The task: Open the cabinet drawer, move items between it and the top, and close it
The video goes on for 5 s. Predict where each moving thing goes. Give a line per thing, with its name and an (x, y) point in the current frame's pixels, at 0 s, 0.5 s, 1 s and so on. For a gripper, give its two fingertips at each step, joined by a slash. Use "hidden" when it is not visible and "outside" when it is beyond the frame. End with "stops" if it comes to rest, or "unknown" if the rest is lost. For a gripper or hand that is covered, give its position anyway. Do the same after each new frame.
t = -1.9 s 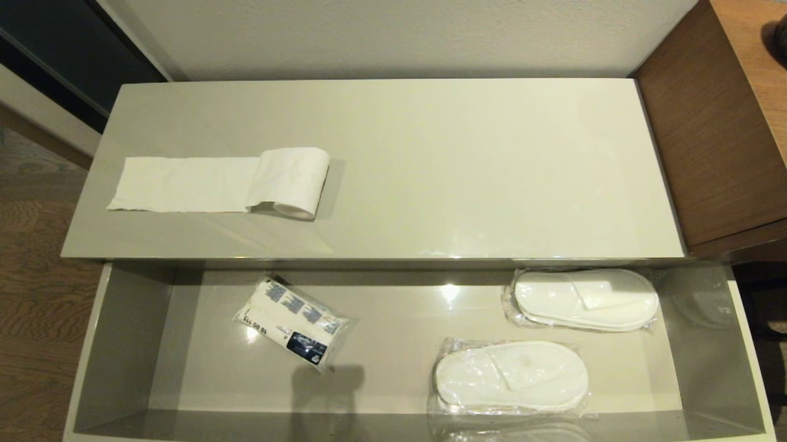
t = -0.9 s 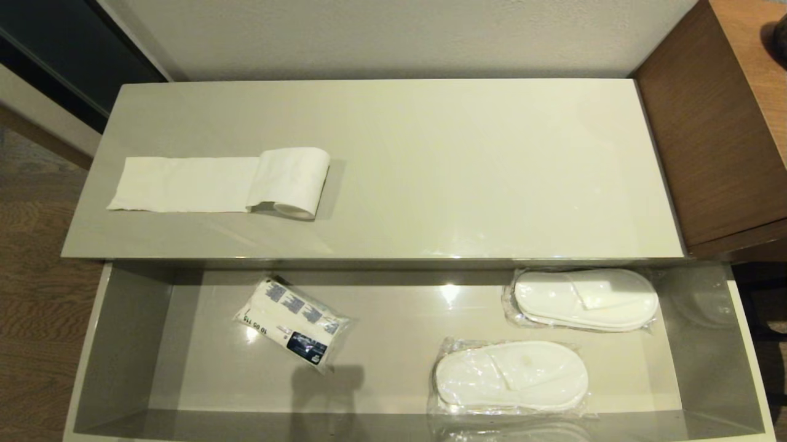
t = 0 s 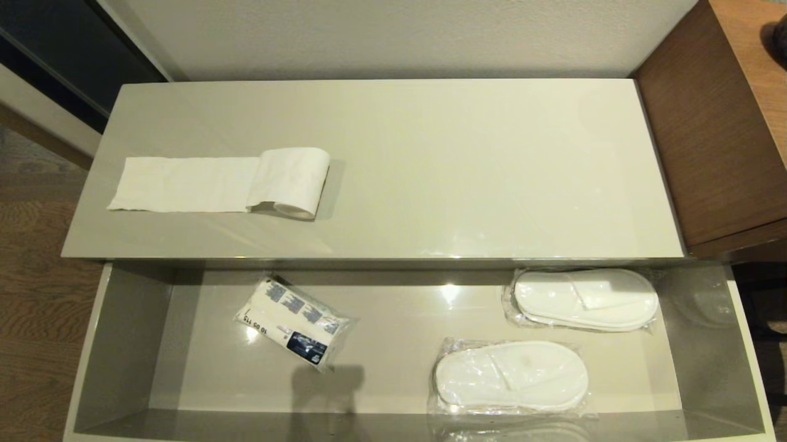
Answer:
glossy beige cabinet drawer: (416, 356) (416, 350) (416, 327) (416, 312) stops
robot's left gripper: outside outside outside outside outside (2, 419)/(4, 421) outside outside outside (158, 409)/(160, 409) (190, 418)/(193, 418)

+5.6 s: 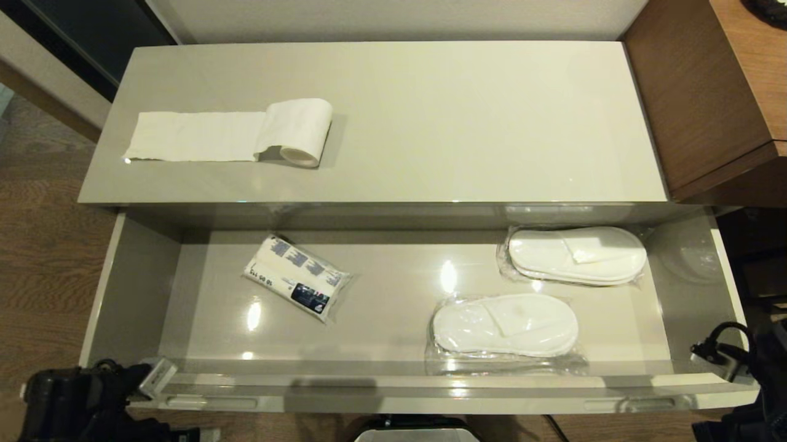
glossy beige cabinet drawer: (416, 307) (416, 304) (416, 291) (416, 245) (416, 229) stops
robot's left gripper: (223, 421)/(225, 421) (236, 389)/(238, 388) (242, 360)/(243, 359) (251, 260)/(252, 259) (197, 150)/(199, 149) (19, 242)/(20, 240) outside outside outside outside outside
robot's right gripper: outside outside (611, 399)/(613, 399) (583, 264)/(585, 264) (642, 211)/(644, 212) outside outside outside outside outside outside

